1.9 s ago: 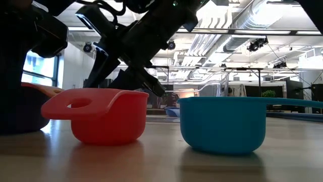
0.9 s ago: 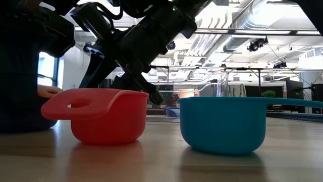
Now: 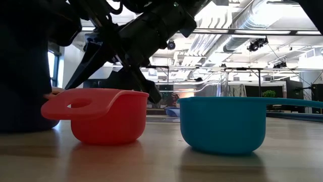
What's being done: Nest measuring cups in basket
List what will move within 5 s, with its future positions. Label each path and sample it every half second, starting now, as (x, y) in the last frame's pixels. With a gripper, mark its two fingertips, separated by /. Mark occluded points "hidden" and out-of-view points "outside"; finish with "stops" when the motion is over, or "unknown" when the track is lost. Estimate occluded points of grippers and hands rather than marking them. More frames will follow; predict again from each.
red measuring cup: (102, 115) (102, 115) (102, 115) (102, 115) (102, 115) (102, 115) (102, 115) (103, 91) (103, 61) (113, 39) (135, 30)
robot's left gripper: (35, 101)/(41, 93) (6, 58)/(9, 47) (18, 26)/(20, 19) (22, 24)/(23, 18) (21, 27)/(22, 22) (25, 27)/(26, 22) (25, 27)/(26, 22) (25, 27)/(26, 22) (23, 27)/(24, 22) (3, 33)/(5, 28) outside
robot's right gripper: (69, 90)/(81, 103) (77, 63)/(88, 77) (108, 46)/(116, 58) (145, 63)/(155, 72) (145, 61)/(156, 70) (132, 68)/(147, 80) (131, 89)/(146, 99) (135, 105)/(144, 110) (138, 97)/(138, 97) (125, 48)/(125, 48) (141, 28)/(141, 28)

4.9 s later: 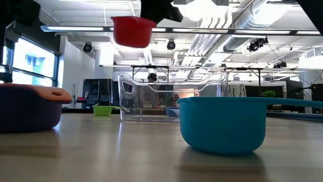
purple measuring cup: (25, 108) (25, 108) (25, 108) (40, 109) (50, 109) (52, 109) stops
orange measuring cup: (29, 102) (29, 102) (29, 102) (42, 101) (51, 101) (52, 101) stops
red measuring cup: (133, 31) (140, 23) (142, 24) (143, 24) (141, 15) hidden (80, 0) (64, 15) (48, 25) (51, 54) (54, 74)
robot's left gripper: outside (6, 83)/(11, 81) (19, 99)/(25, 98) (33, 111)/(39, 109) (48, 104)/(54, 101) (47, 71)/(51, 67) (39, 50)/(41, 46) (37, 49)/(39, 45) (37, 50)/(39, 46) stops
robot's right gripper: (142, 34)/(142, 34) (147, 25)/(147, 25) (148, 27)/(148, 27) (148, 27)/(148, 27) (148, 23)/(148, 23) outside outside (88, 28)/(88, 28) (75, 37)/(75, 37) (78, 65)/(78, 65) (85, 74)/(85, 74)

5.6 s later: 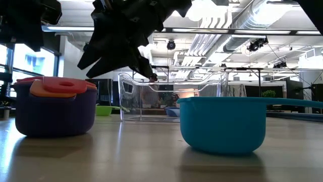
teal measuring cup: (229, 123) (229, 123) (229, 123) (229, 123) (229, 123) (229, 123) (229, 123) (229, 123) (229, 123) (221, 110) (194, 78)
robot's right gripper: (81, 68)/(88, 75) (95, 31)/(103, 41) (162, 42)/(172, 51) (230, 67)/(237, 70) (246, 73)/(249, 73) (238, 69)/(239, 69) (230, 53)/(233, 59) (206, 44)/(212, 57) (223, 90)/(228, 100) (228, 112)/(232, 118) (202, 90)/(202, 90)

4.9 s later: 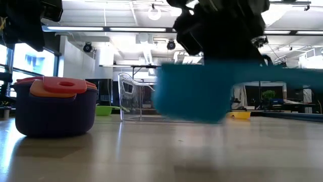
teal measuring cup: (208, 88) (104, 10) hidden (75, 19) (59, 56) (59, 79) (58, 89) stops
robot's left gripper: (42, 51)/(43, 47) (42, 51)/(43, 47) (42, 51)/(43, 47) (43, 51)/(44, 47) (44, 51)/(45, 47) (44, 51)/(45, 47) (44, 51)/(45, 47) (52, 51)/(53, 48) (78, 49)/(79, 47) (99, 49)/(102, 47) (105, 63)/(107, 62)
robot's right gripper: (210, 100)/(210, 100) (128, 25)/(128, 25) outside (101, 30)/(101, 30) (89, 63)/(90, 63) (91, 74)/(93, 76) (88, 68)/(95, 75) (84, 4)/(87, 8) outside (148, 16)/(150, 17) (157, 33)/(158, 34)

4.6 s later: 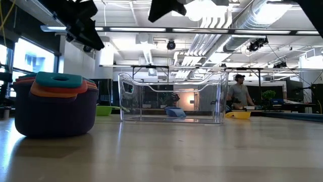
green measuring cup: (104, 110) (104, 110) (104, 110) (104, 110) (104, 110) (104, 110) (104, 102) (103, 83) (100, 53) (90, 35) (84, 35)
robot's left gripper: (101, 49)/(104, 48) (105, 69)/(106, 69) (104, 87)/(104, 88) (102, 99)/(101, 100) (101, 105)/(100, 107) (102, 108)/(101, 110) (100, 108)/(100, 108) (98, 79)/(98, 79) (86, 57)/(86, 57) (75, 41)/(74, 41) (61, 45)/(59, 45)
robot's right gripper: (150, 20)/(151, 22) (159, 35)/(160, 36) (162, 39)/(163, 40) (162, 39)/(163, 40) (162, 39)/(163, 40) (163, 39)/(163, 40) (163, 39)/(164, 40) (164, 40)/(165, 41) (168, 43)/(169, 43) stops

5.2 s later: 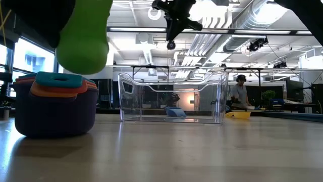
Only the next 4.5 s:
green measuring cup: (83, 38) (70, 63) (67, 72) (63, 81) (62, 86) (62, 86) (63, 86) stops
robot's left gripper: (60, 47)/(58, 47) (46, 69)/(45, 69) (40, 72)/(30, 71) (50, 69)/(36, 67) (27, 49)/(9, 44) (20, 81)/outside (44, 76)/(27, 73) (58, 54)/(46, 50) (105, 37)/(101, 36) (117, 46)/(116, 45)
robot's right gripper: (167, 41)/(169, 42) (167, 40)/(169, 40) (168, 40)/(169, 40) (170, 41)/(171, 41) (171, 41)/(173, 42) (170, 39)/(172, 40) (170, 39)/(172, 40) (174, 41)/(176, 41) (177, 44)/(179, 45) (177, 50)/(178, 51)

